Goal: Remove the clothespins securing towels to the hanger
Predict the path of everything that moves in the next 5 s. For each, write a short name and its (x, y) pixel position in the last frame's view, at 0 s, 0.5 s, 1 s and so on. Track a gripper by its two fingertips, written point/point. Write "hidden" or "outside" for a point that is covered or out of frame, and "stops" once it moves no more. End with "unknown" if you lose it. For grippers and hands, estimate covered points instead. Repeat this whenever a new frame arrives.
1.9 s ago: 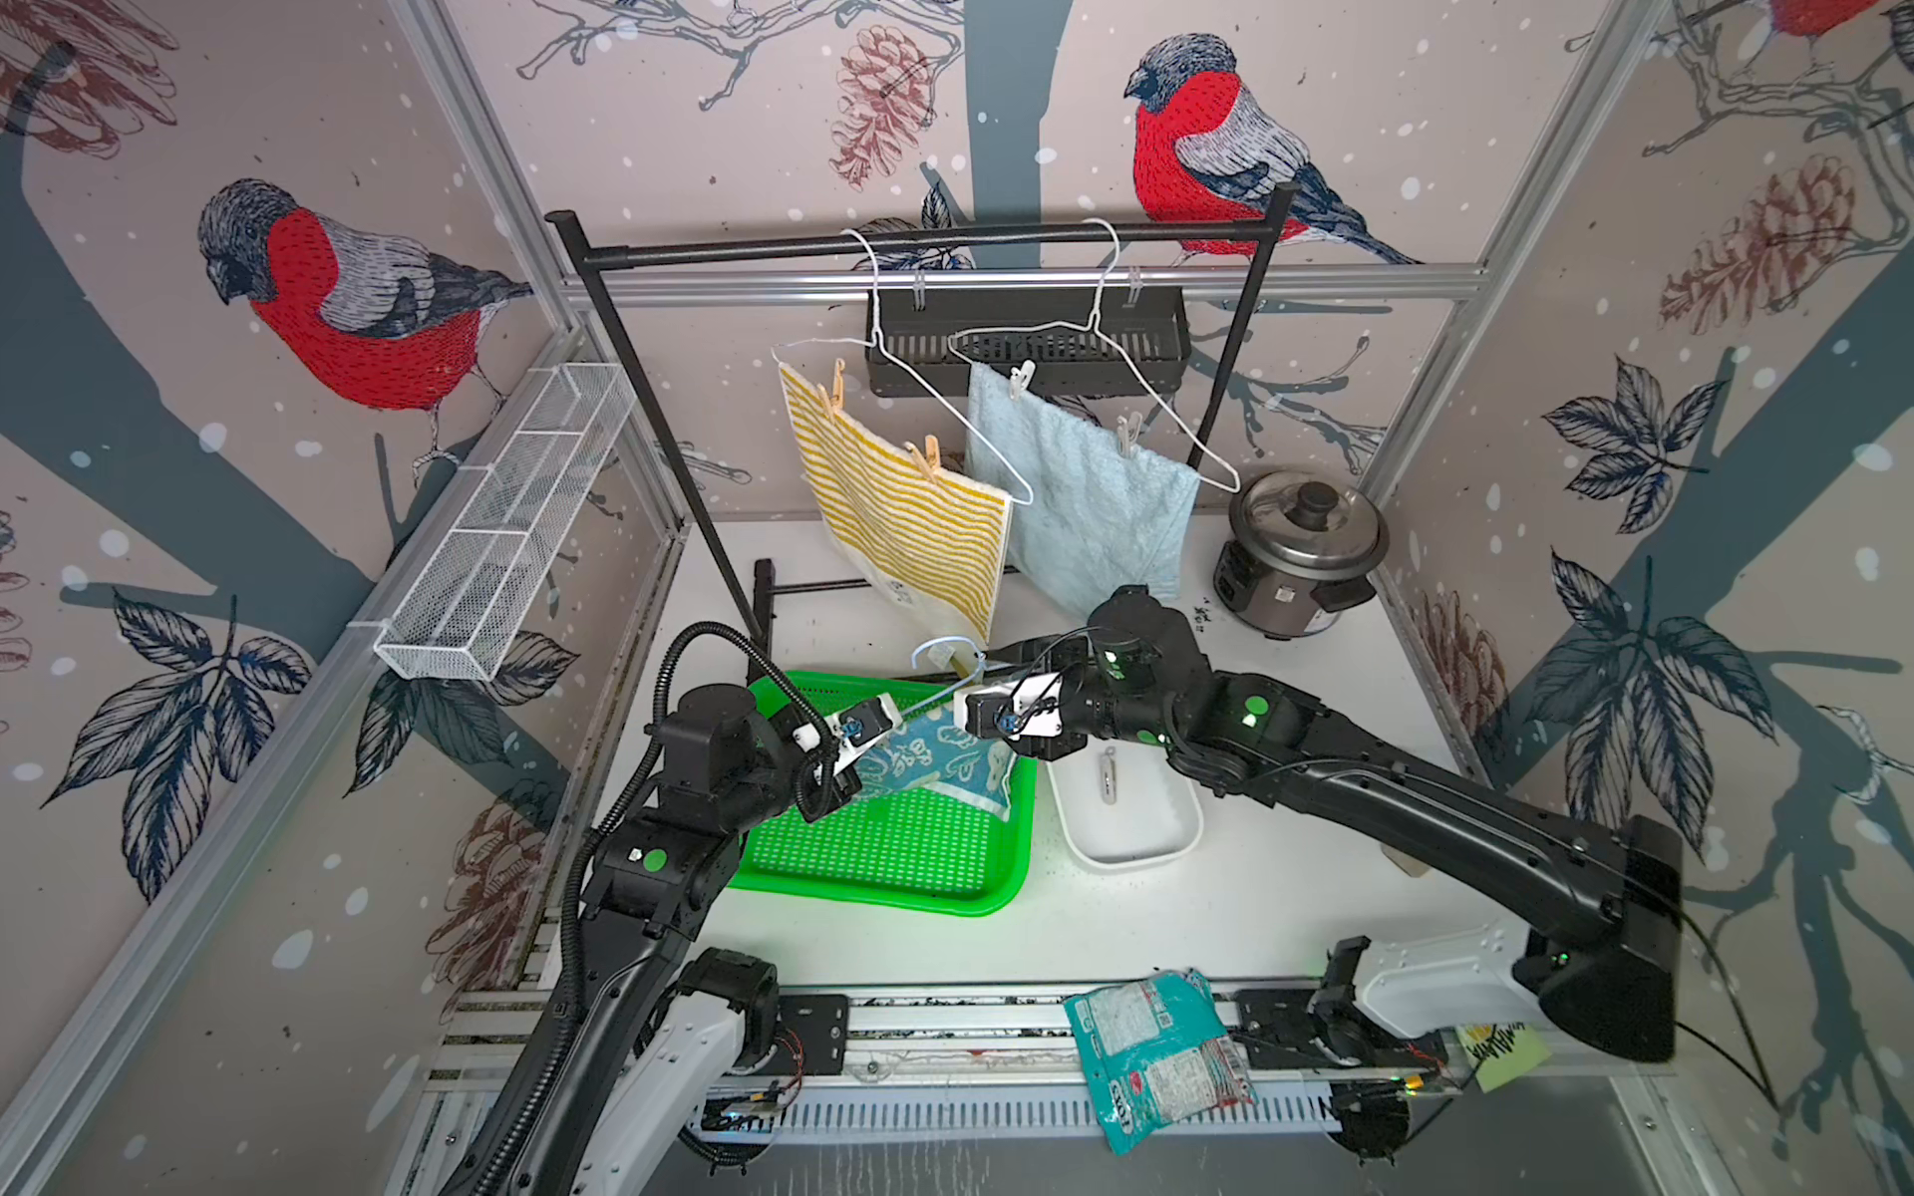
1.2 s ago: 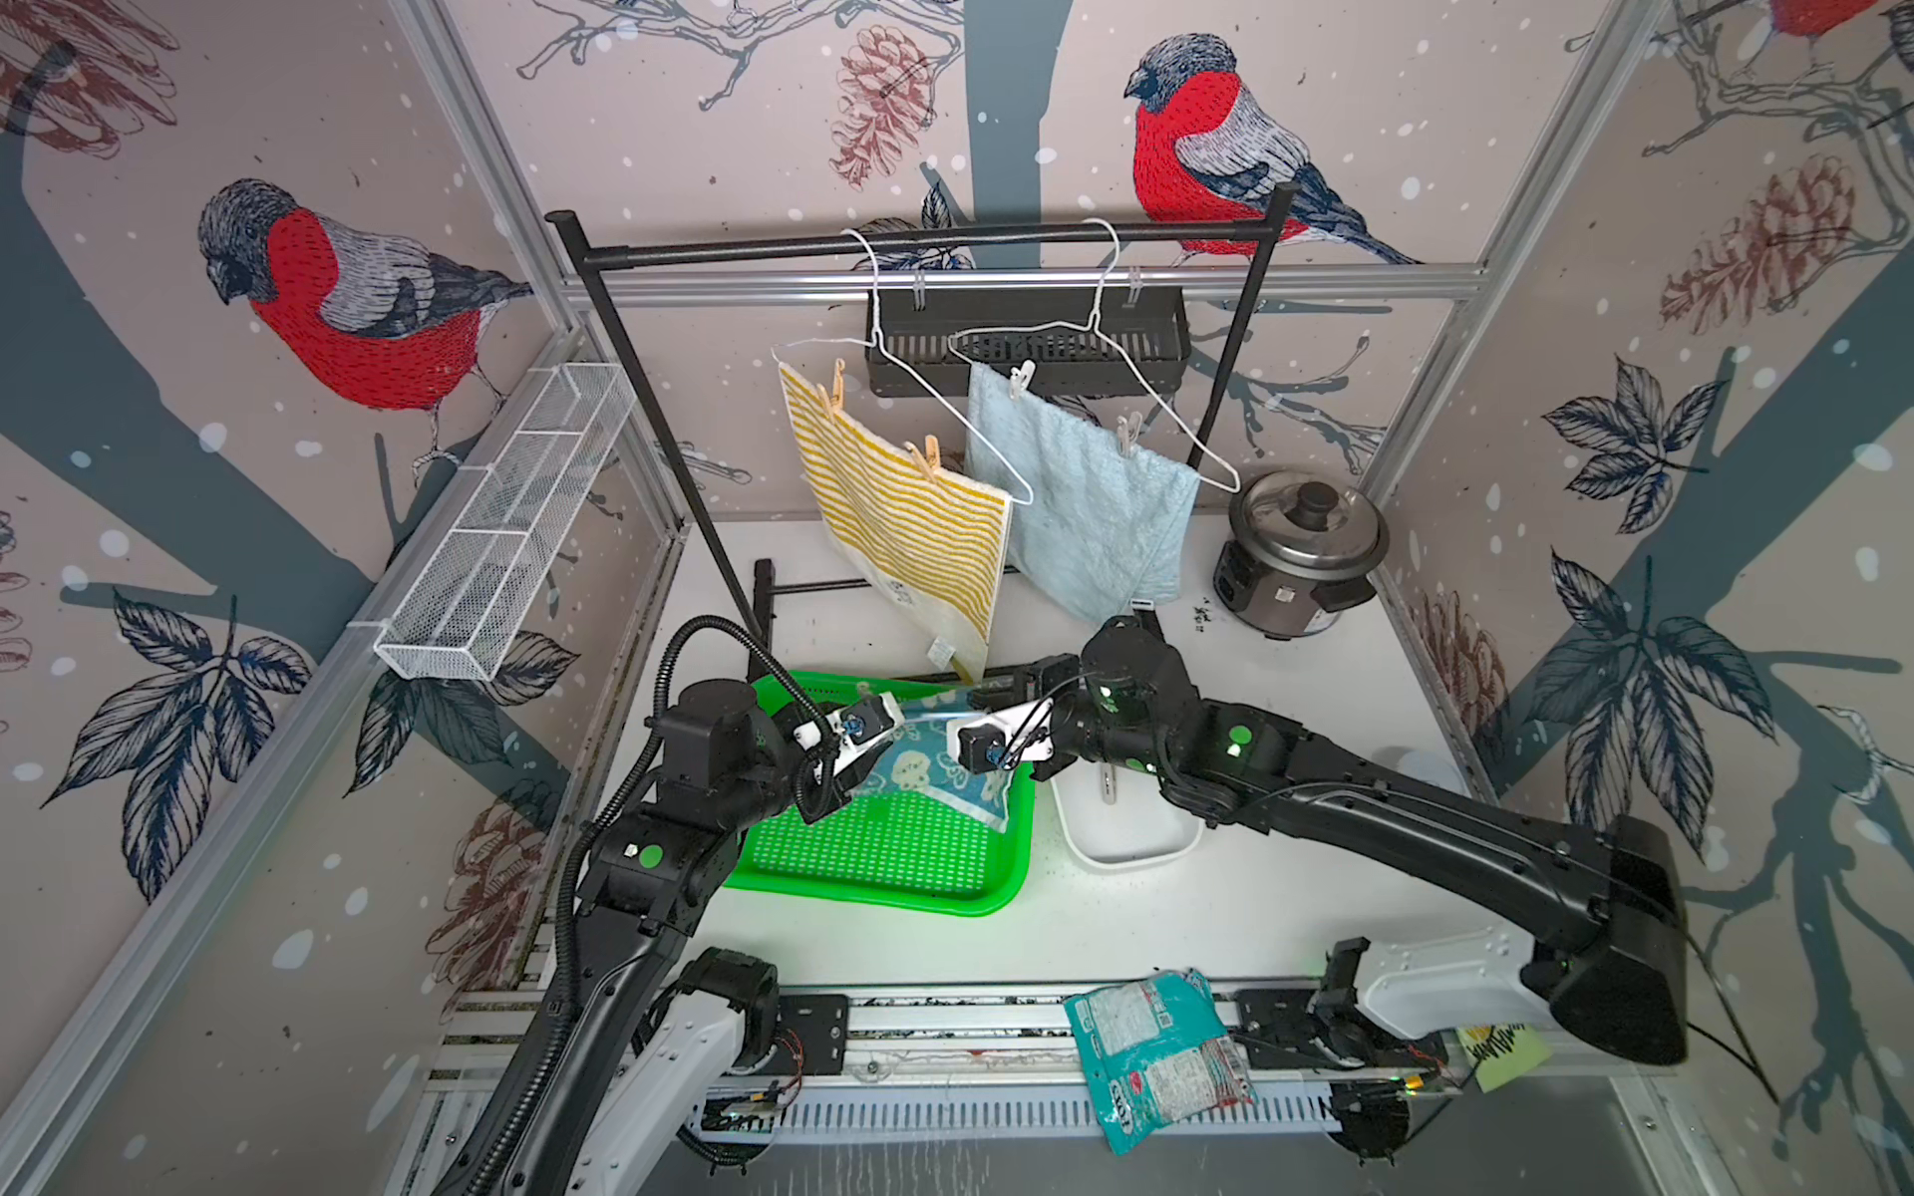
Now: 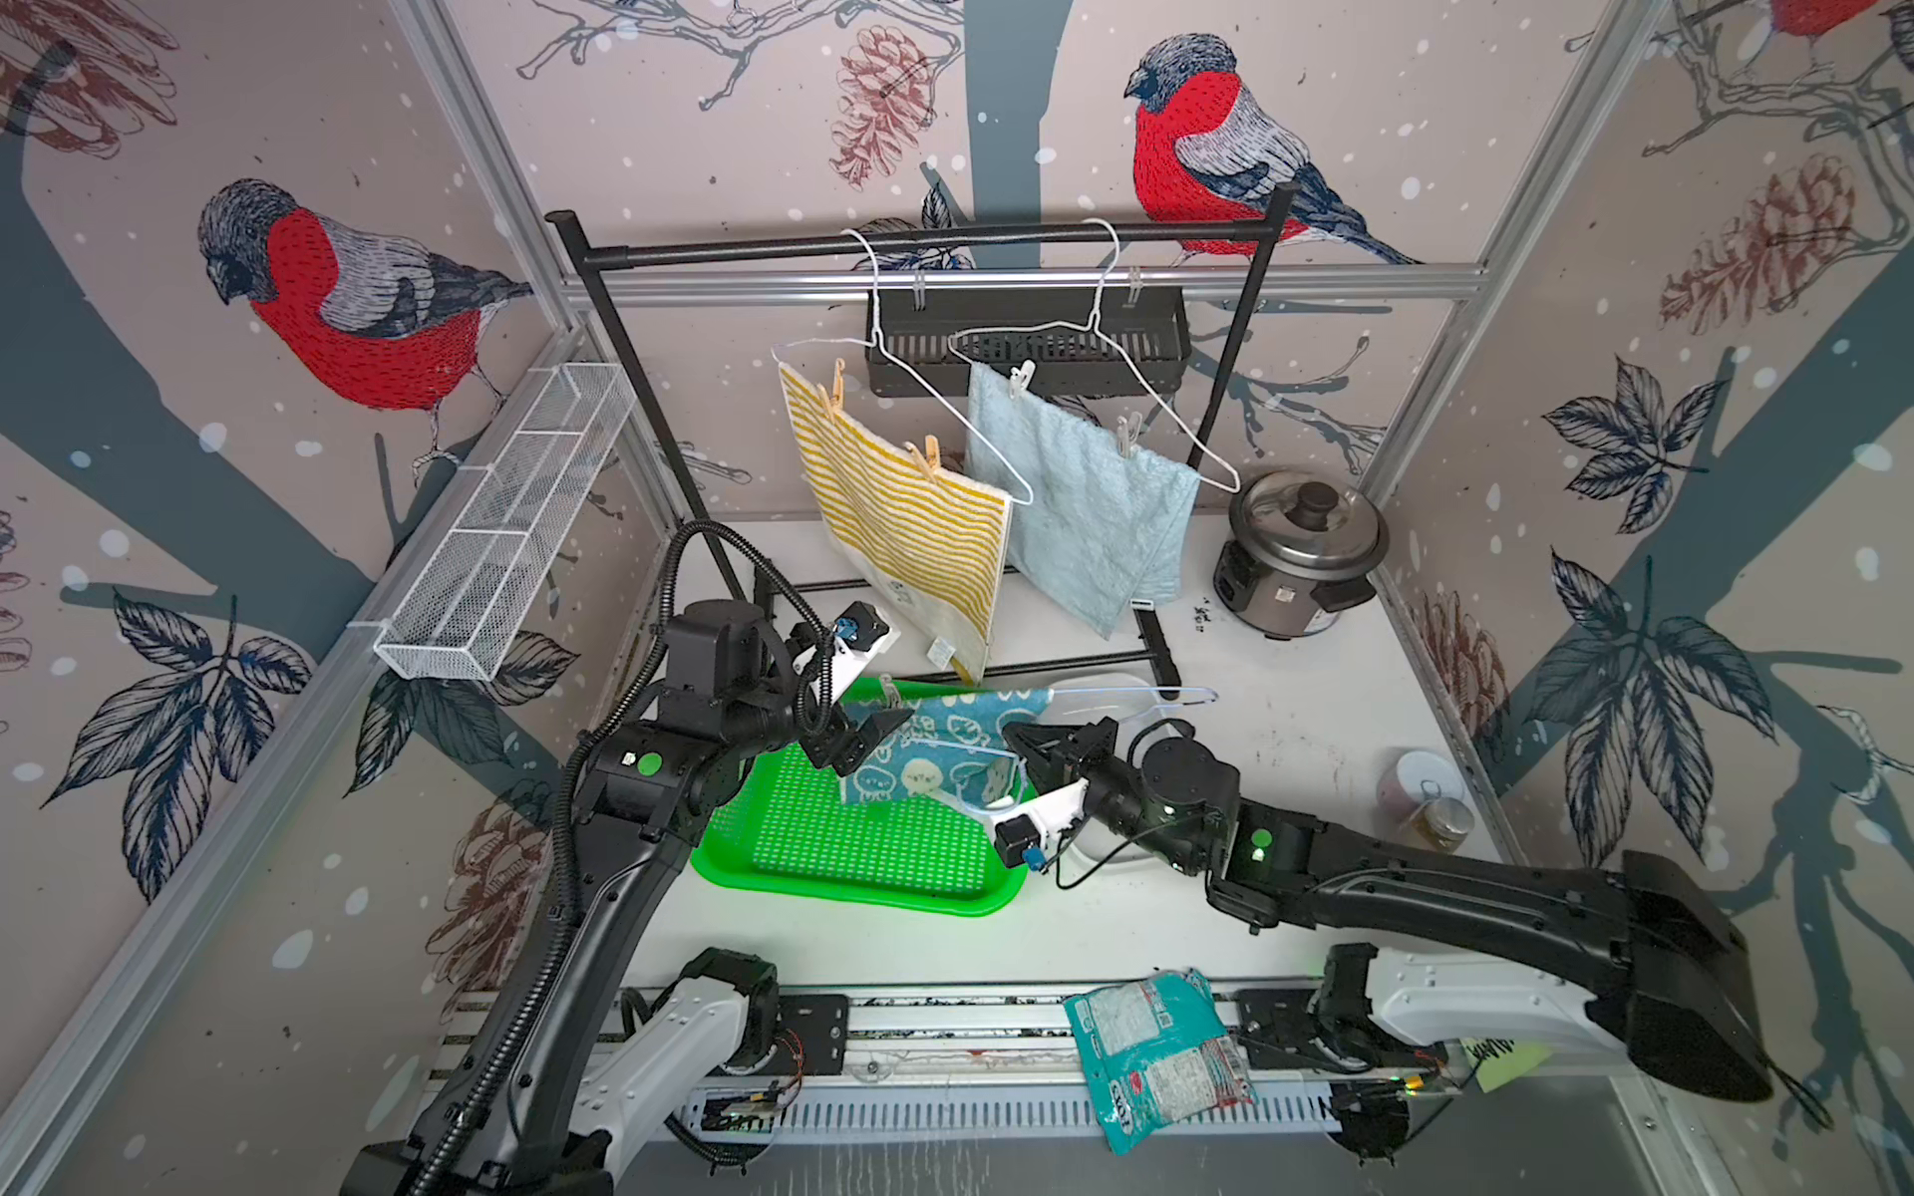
robot's left gripper: (864, 648)/(909, 712) (862, 646)/(899, 716) (867, 652)/(899, 717) (876, 663)/(901, 714) (882, 669)/(904, 716) (882, 660)/(902, 716) (874, 651)/(894, 712) (883, 672)/(897, 724) (887, 681)/(899, 727) (883, 689)/(893, 724) (884, 696)/(890, 718)

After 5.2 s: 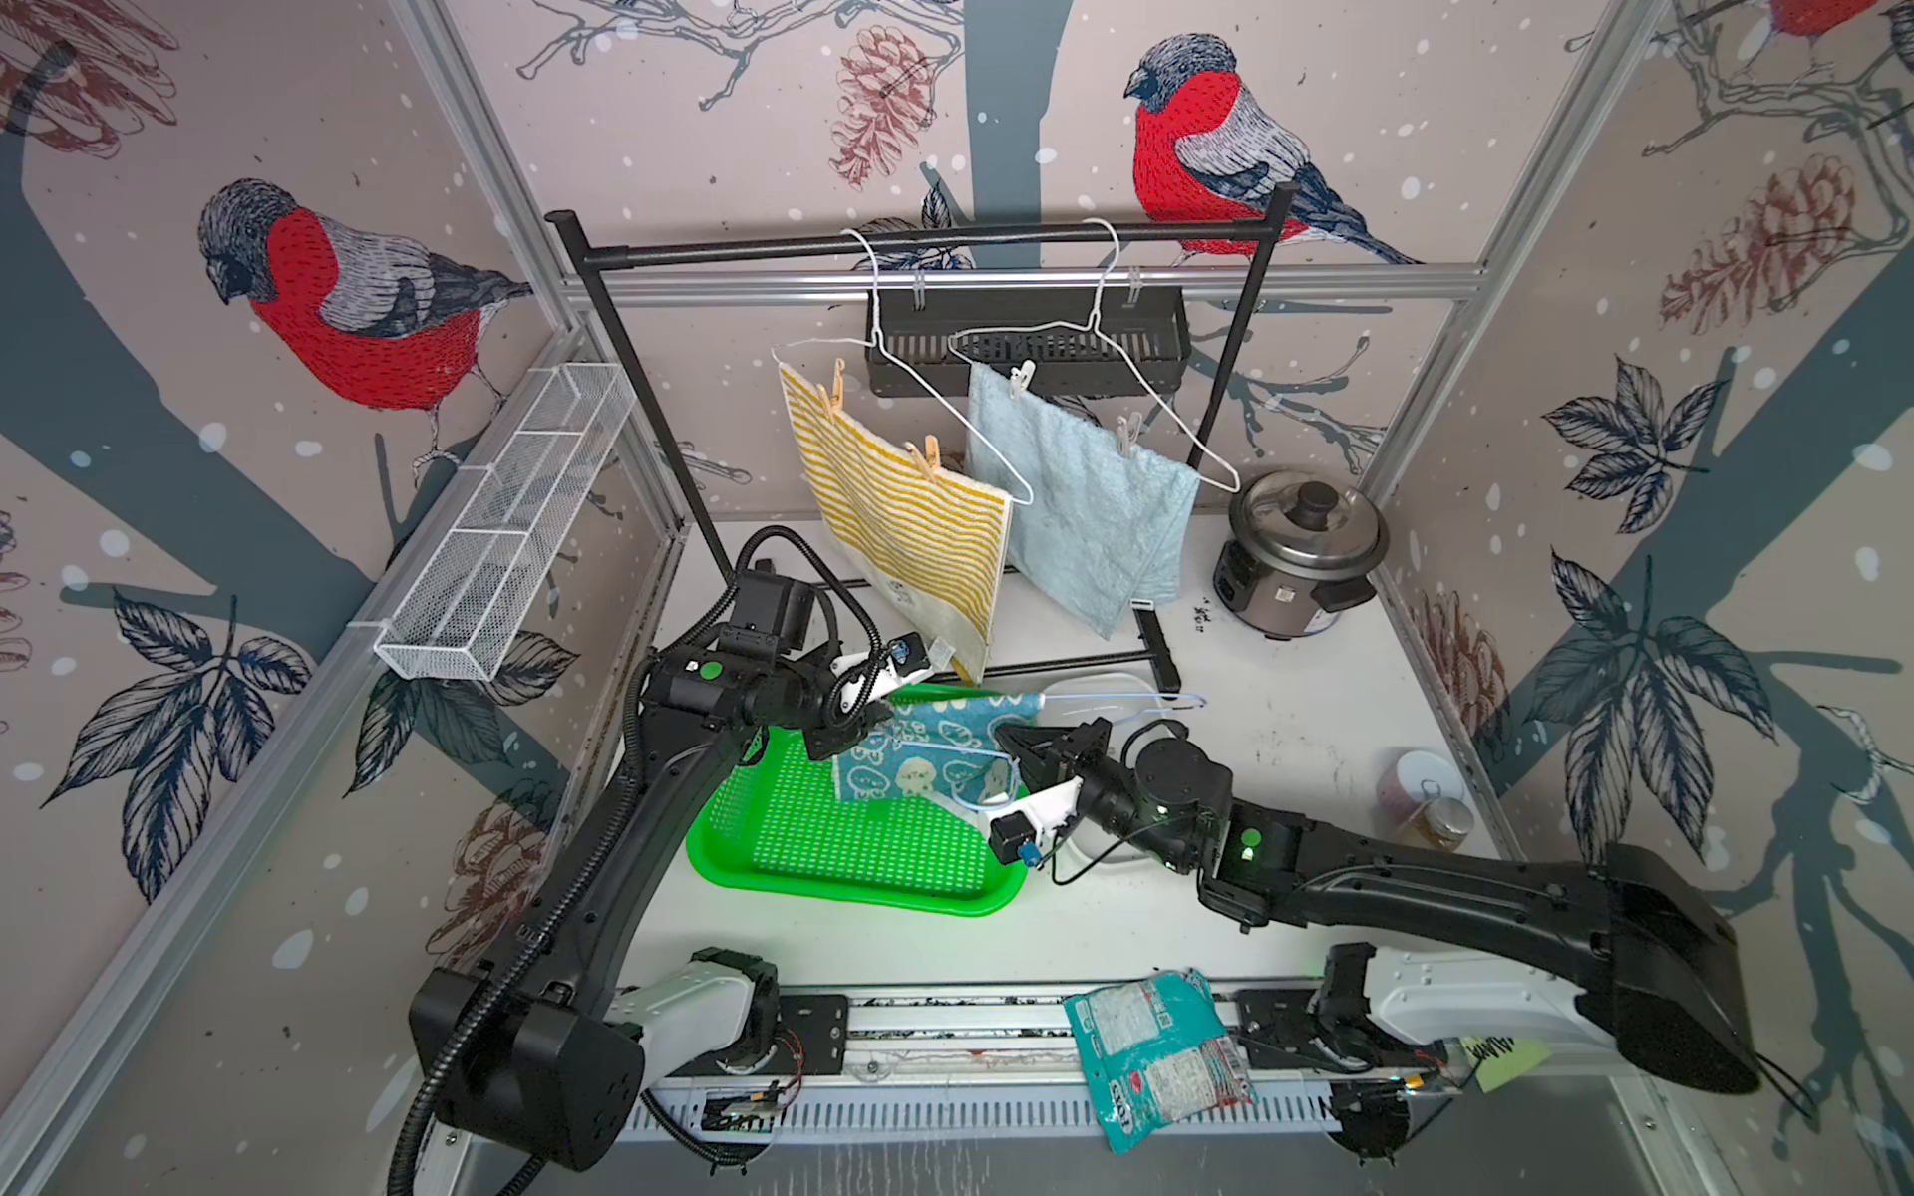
blue patterned towel: (933, 753) (928, 752) (920, 751) (890, 773) (886, 798) stops
light blue wire hanger: (1014, 724) (1000, 724) (977, 724) (921, 740) (892, 760) (878, 765) (900, 739) stops
grey clothespin: (879, 709) (862, 707) (834, 703) (793, 690) (783, 689) (784, 687) (827, 672) (885, 630) (900, 627) stops
robot's left gripper: (885, 699)/(890, 714) (886, 699)/(890, 711) (863, 660)/(869, 674) (798, 583)/(811, 593) (768, 568)/(783, 578) (778, 582)/(792, 592) (838, 605)/(850, 616) (879, 620)/(890, 627) (885, 620)/(895, 625) stops
robot's right gripper: (1001, 731)/(1001, 728) (998, 731)/(998, 728) (987, 724)/(988, 720) (941, 736)/(941, 732) (885, 755)/(886, 752) (889, 760)/(901, 710) (1003, 703)/(1036, 633) (972, 705)/(1010, 635) (922, 669)/(943, 618) (904, 629)/(920, 592) (902, 628)/(907, 617)

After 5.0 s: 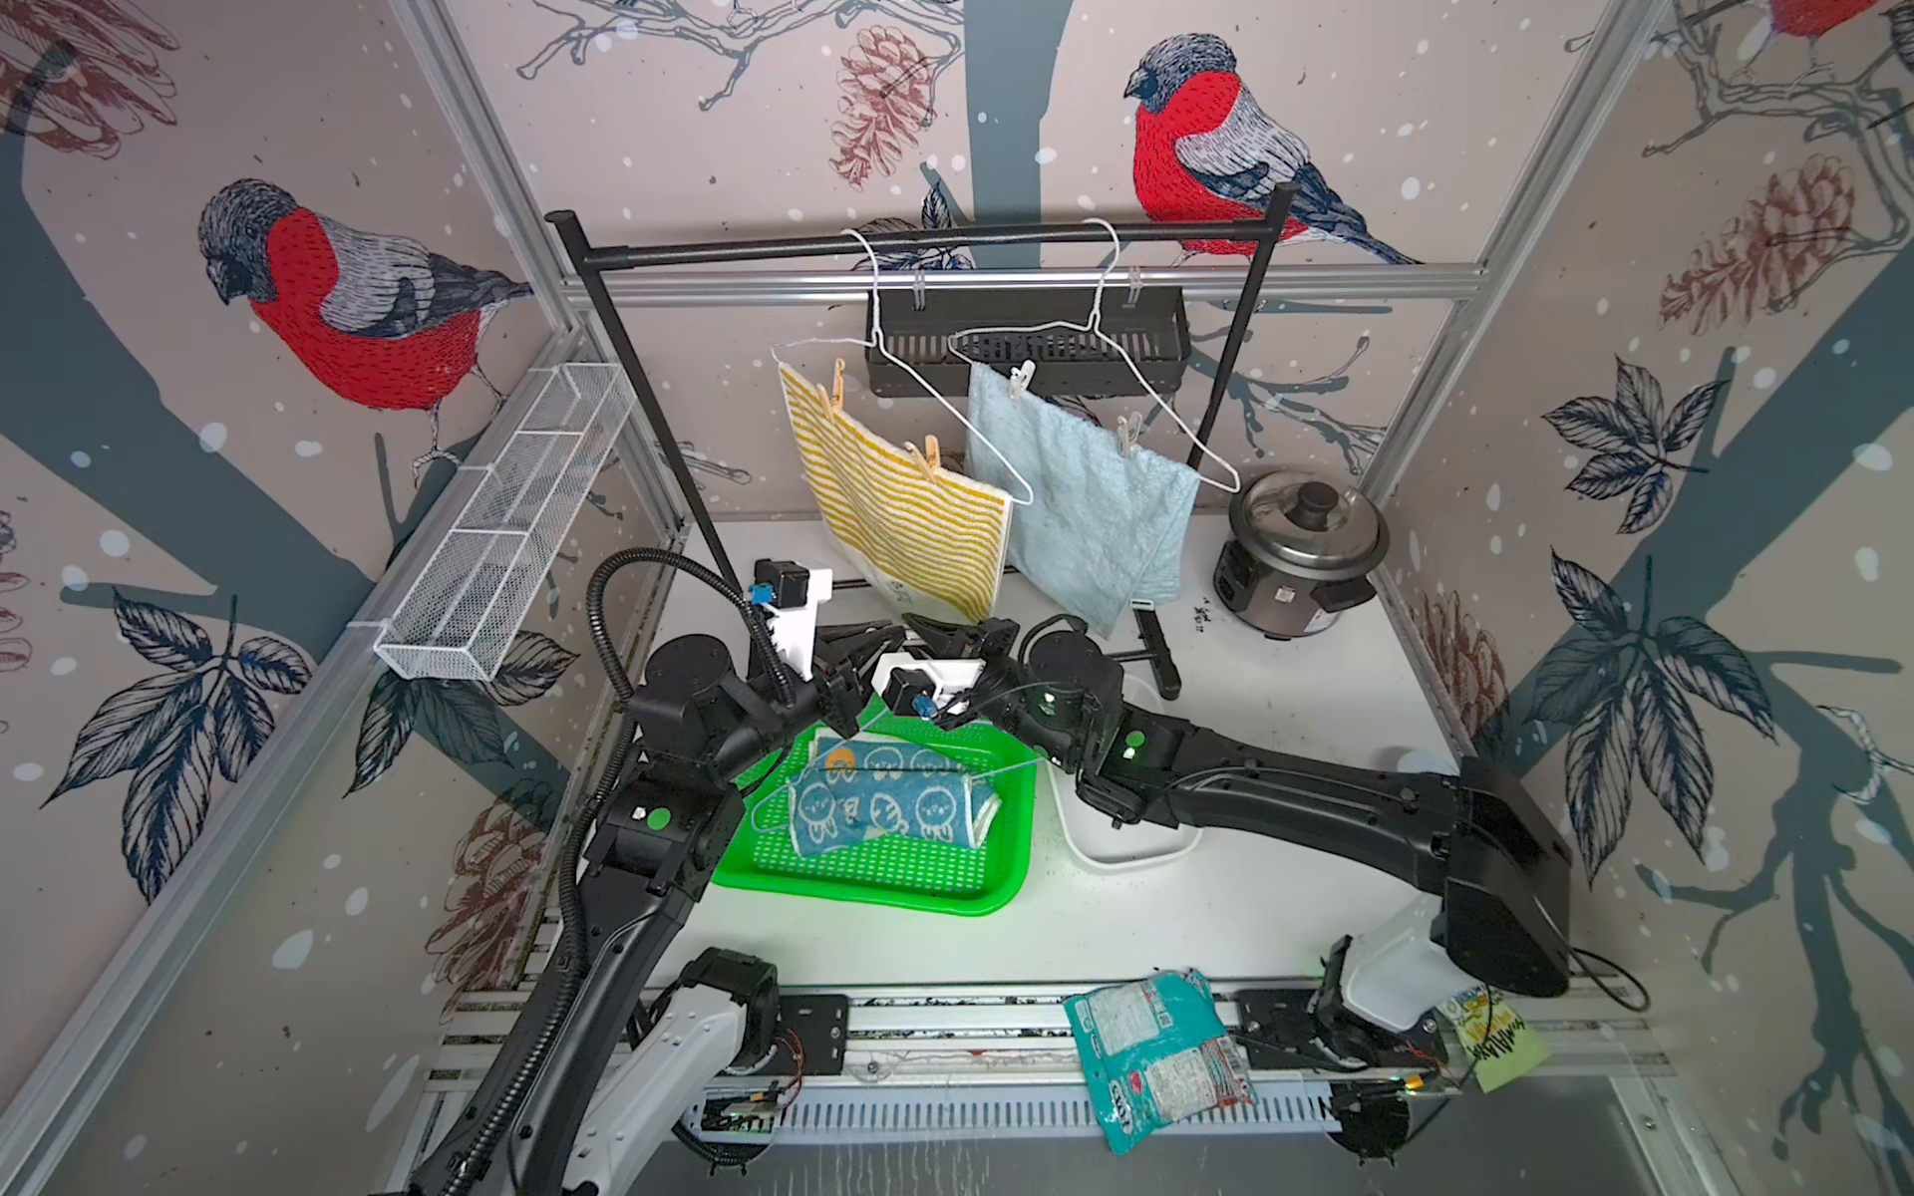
grey clothespin: (900, 631) (955, 630) (1009, 629) (1067, 647) (1120, 728) (1129, 759) stops
robot's left gripper: (894, 627)/(903, 632) (871, 616)/(912, 639) (796, 600)/(860, 622) (731, 647)/(802, 645) (704, 675)/(771, 655) (700, 672)/(767, 650) (701, 670)/(768, 648) (697, 669)/(765, 646) (686, 680)/(756, 656) (679, 705)/(747, 677) (671, 711)/(741, 681)
robot's right gripper: (902, 628)/(907, 617) (916, 633)/(921, 621) (975, 620)/(982, 608) (1074, 635)/(1084, 627) (1114, 721)/(1124, 717) (1130, 774)/(1140, 771) (1124, 779)/(1150, 772) (1127, 747)/(1159, 737) (1103, 660)/(1150, 639) (955, 672)/(985, 630) (907, 723)/(928, 685)

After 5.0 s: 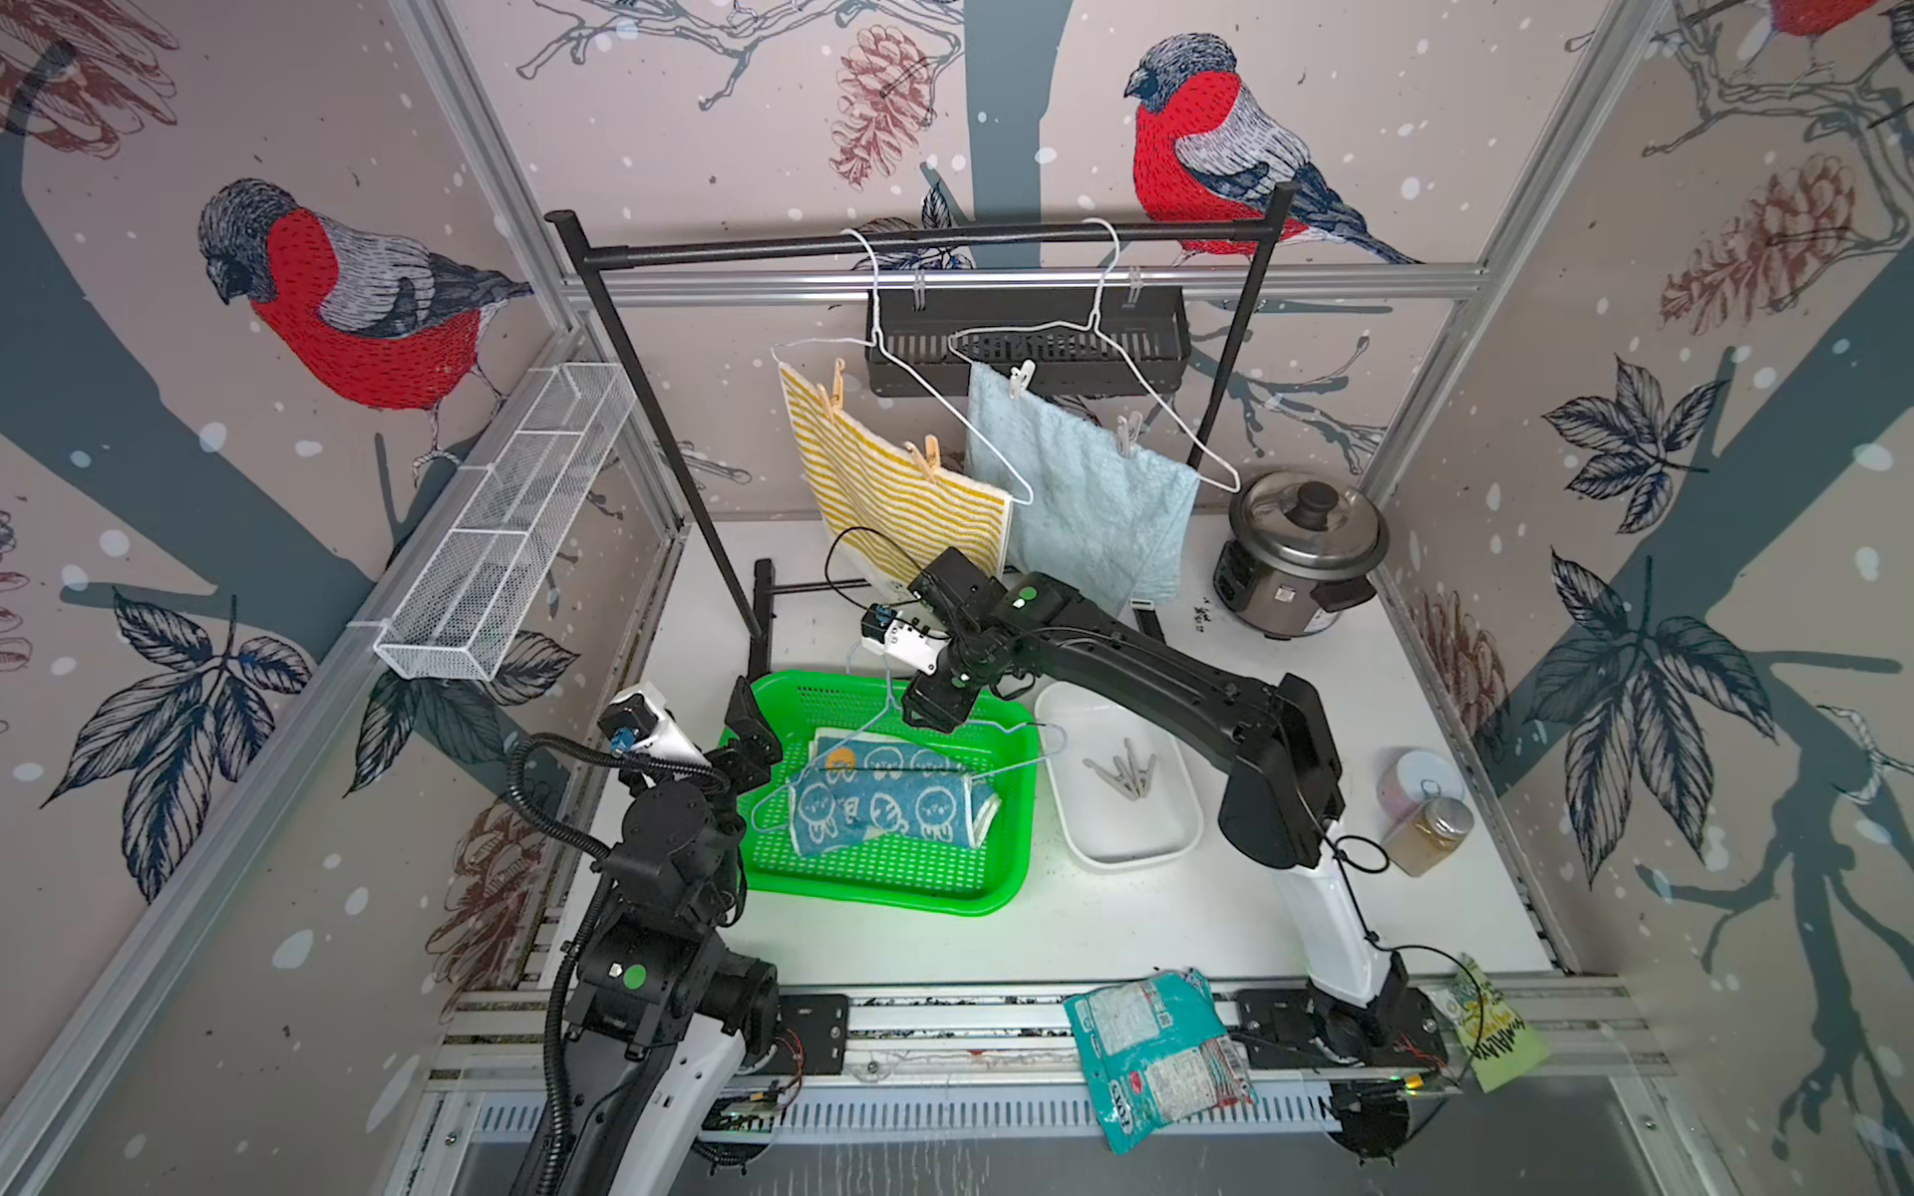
blue patterned towel: (888, 807) (888, 807) (888, 807) (887, 806) (886, 790) (882, 761) (872, 751) stops
light blue wire hanger: (900, 739) (900, 739) (900, 743) (900, 742) (907, 712) (921, 676) (922, 668) (916, 672) stops
robot's left gripper: (671, 711)/(741, 681) (674, 711)/(746, 681) (674, 711)/(746, 681) (661, 701)/(740, 672) (690, 701)/(765, 677) (803, 742)/(829, 704) (861, 748)/(867, 704) (861, 724)/(863, 701) stops
robot's right gripper: (907, 723)/(928, 685) (910, 736)/(926, 706) (912, 740)/(921, 723) (911, 709)/(912, 706) (916, 678)/(918, 676) (933, 655)/(935, 652) (930, 657)/(932, 654) (921, 663)/(924, 660) (915, 671)/(917, 668) stops

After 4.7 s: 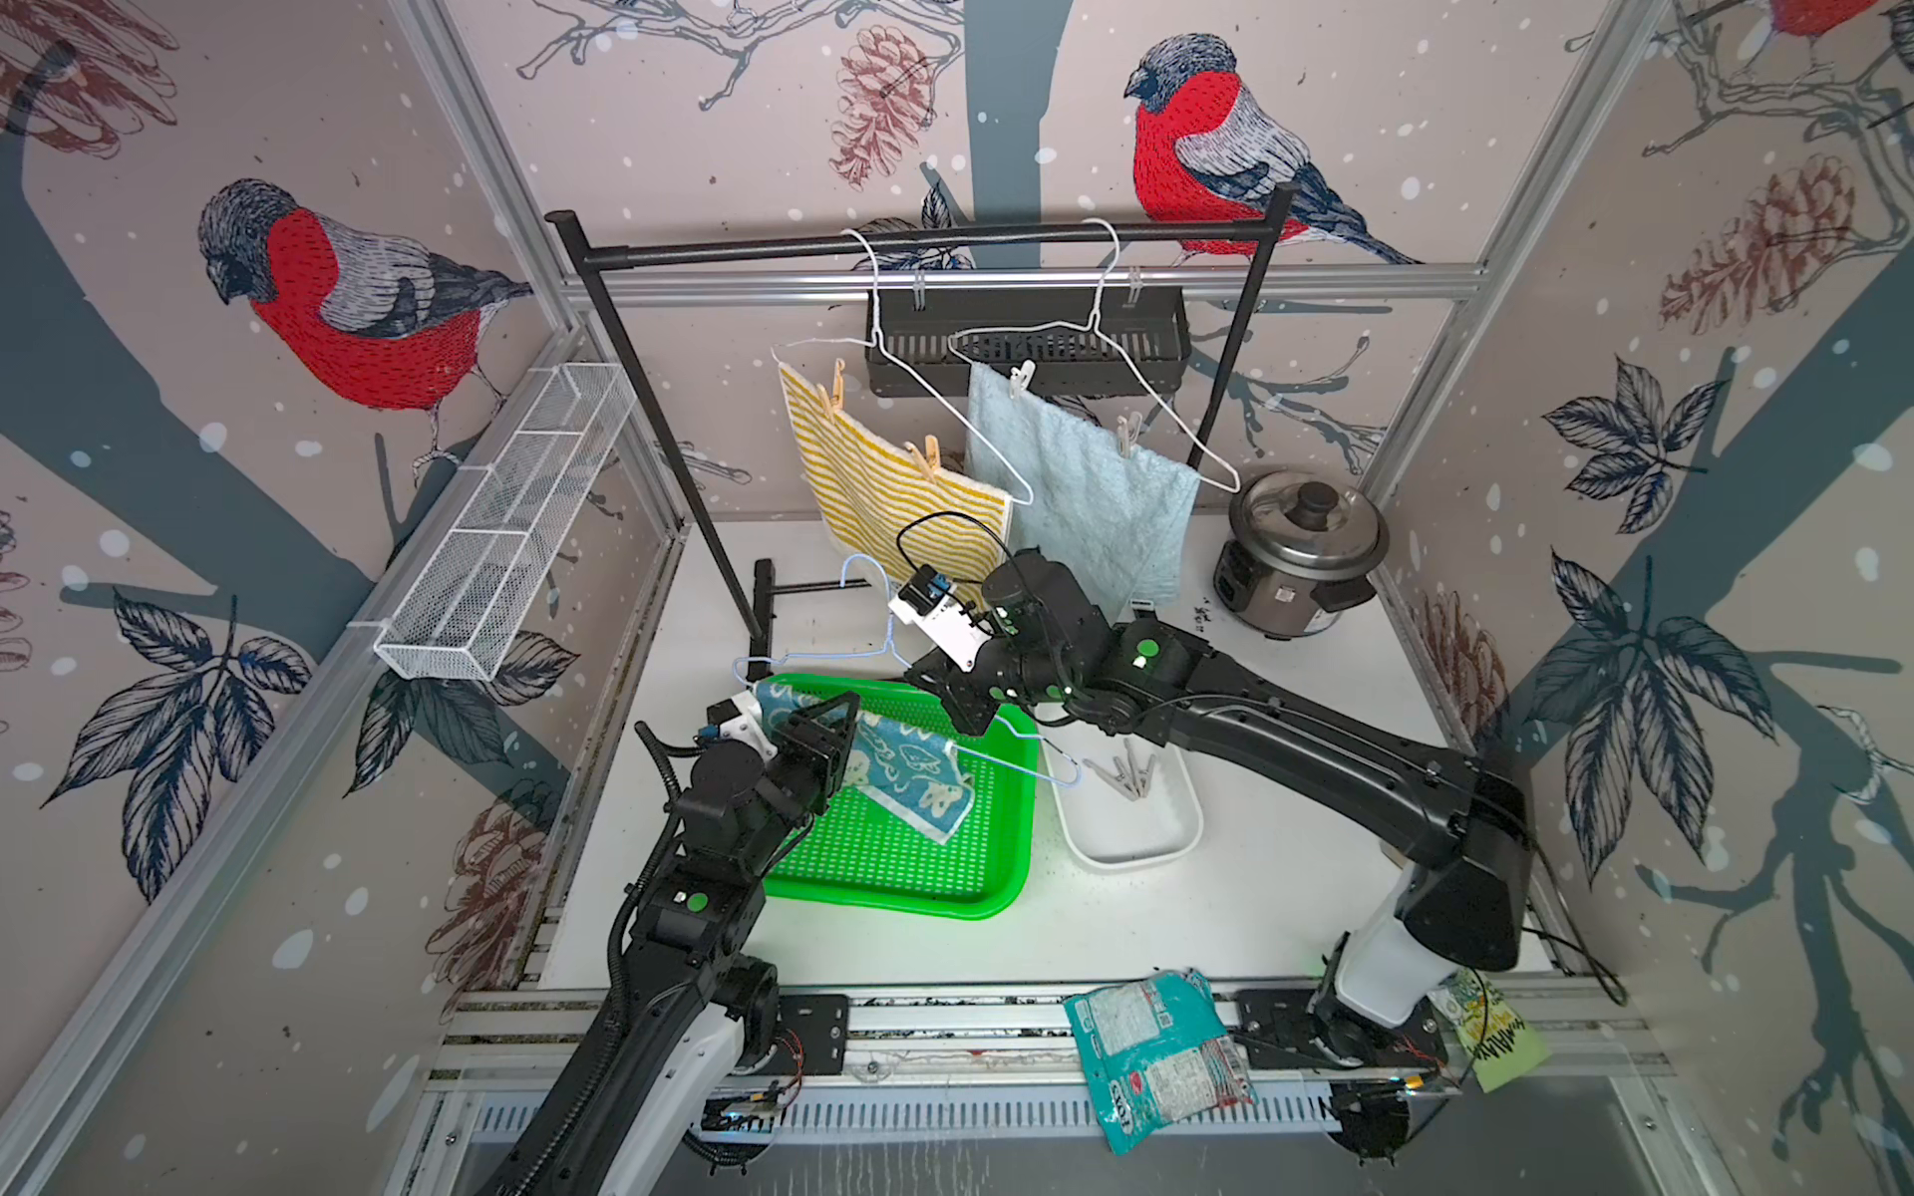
robot's left gripper: (851, 718)/(854, 695) (850, 710)/(850, 707) (838, 711)/(838, 708) (840, 729)/(840, 726) (842, 741)/(844, 731) (801, 724)/(817, 690) (756, 713)/(776, 671) (772, 701)/(793, 666) (786, 703)/(806, 671) (805, 690)/(816, 671) (803, 686)/(812, 672)
robot's right gripper: (908, 678)/(910, 675) (907, 676)/(909, 673) (918, 669)/(920, 666) (935, 670)/(937, 668) (925, 676)/(927, 674) (934, 656)/(937, 654) (959, 655)/(962, 653) (961, 656)/(963, 653) (956, 660)/(958, 658) stops

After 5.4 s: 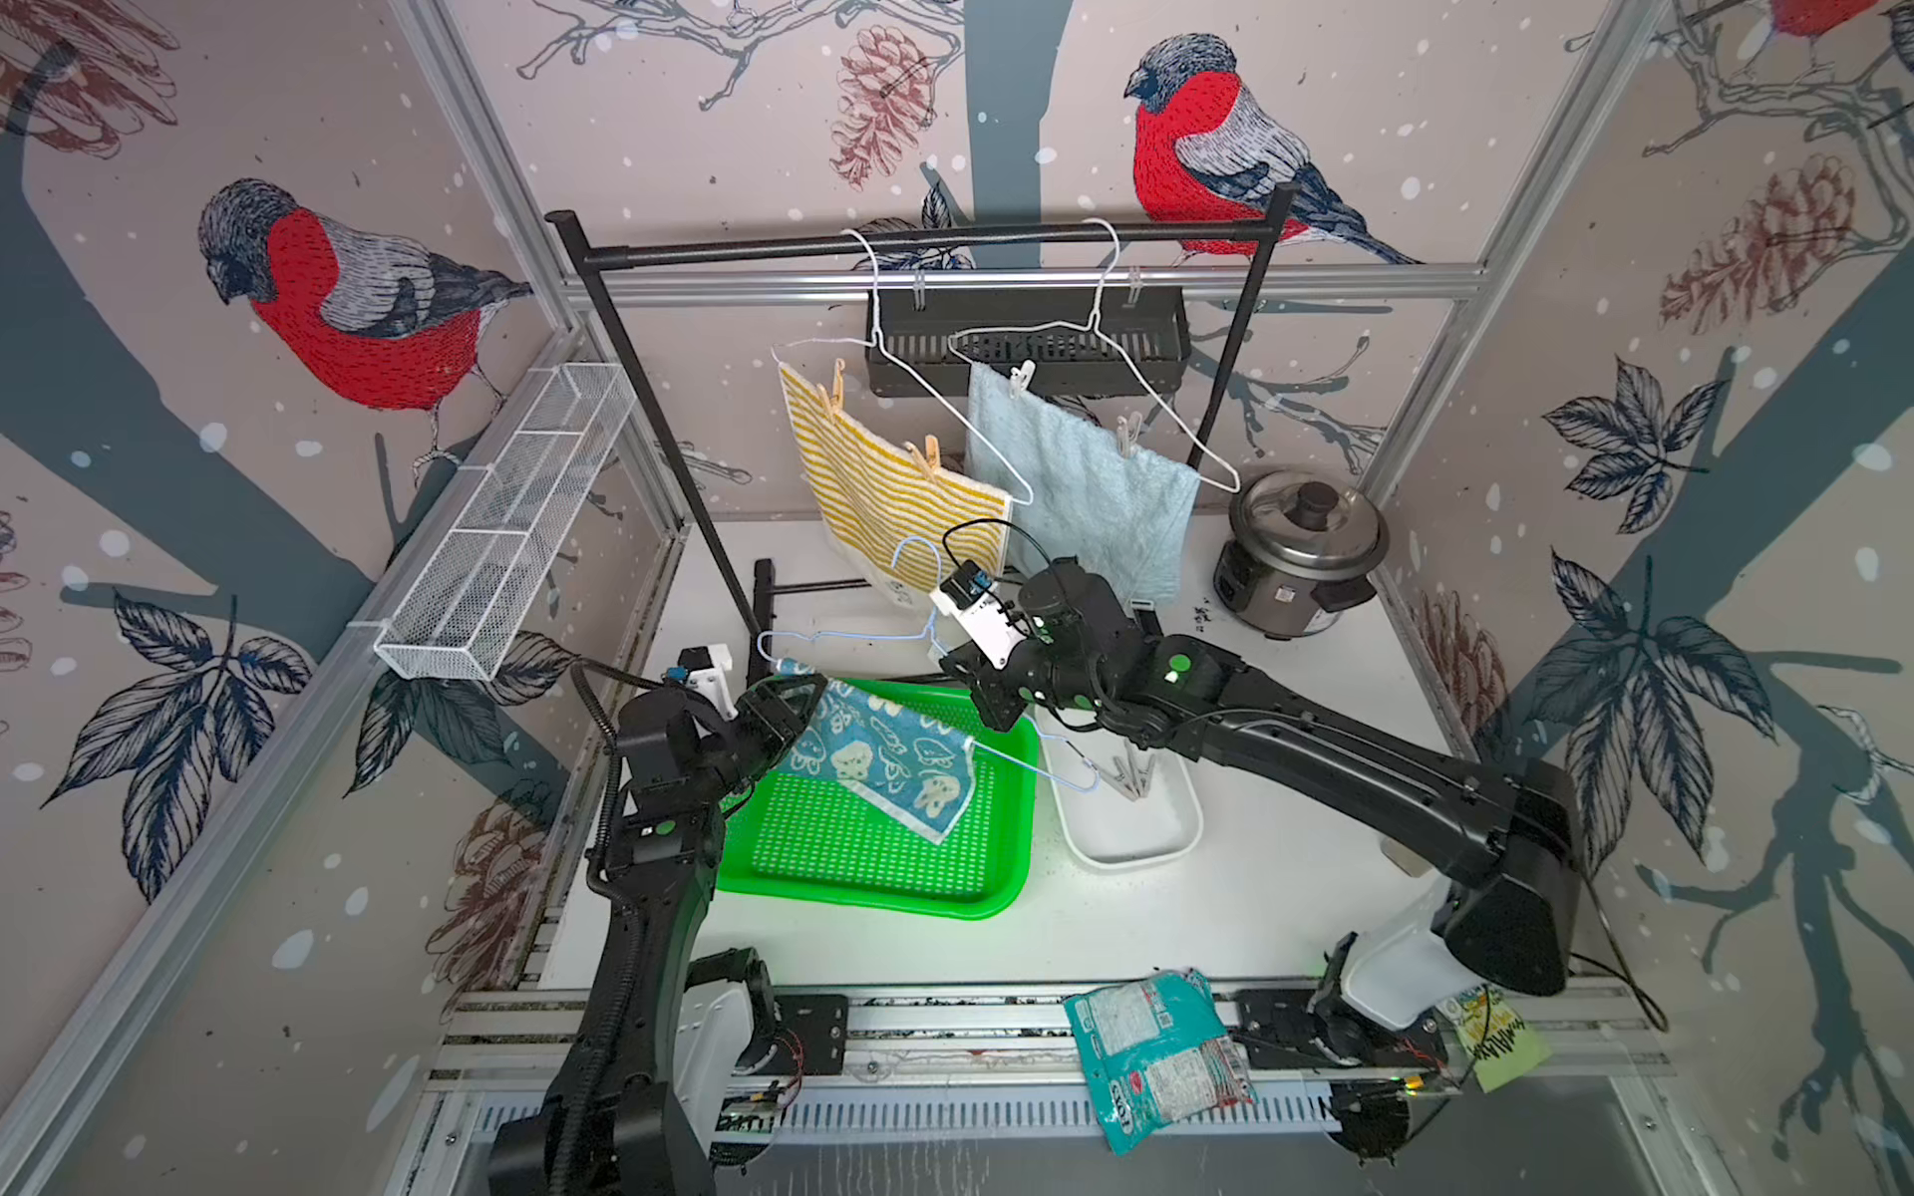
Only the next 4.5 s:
blue patterned towel: (870, 750) (870, 747) (870, 747) (870, 742) (876, 744) (883, 756) (883, 762) (882, 759) (850, 730) (778, 688)
light blue wire hanger: (930, 670) (930, 667) (928, 667) (931, 660) (935, 655) (936, 666) (934, 673) (935, 671) (950, 676) (970, 685)
robot's left gripper: (810, 697)/(823, 679) (800, 706)/(828, 694) (806, 702)/(837, 694) (821, 686)/(823, 686) (809, 672)/(812, 672) (822, 737)/(831, 735) (816, 730)/(834, 724) (814, 705)/(816, 704) (807, 683)/(808, 682) (711, 580)/(713, 580)
robot's right gripper: (943, 665)/(945, 662) (946, 660)/(947, 658) (942, 662)/(945, 660) (941, 657)/(943, 655) (970, 631)/(973, 629) (971, 656)/(974, 654) (948, 662)/(950, 659) (947, 662)/(949, 659) (981, 652)/(984, 649) (1002, 657)/(1005, 655)

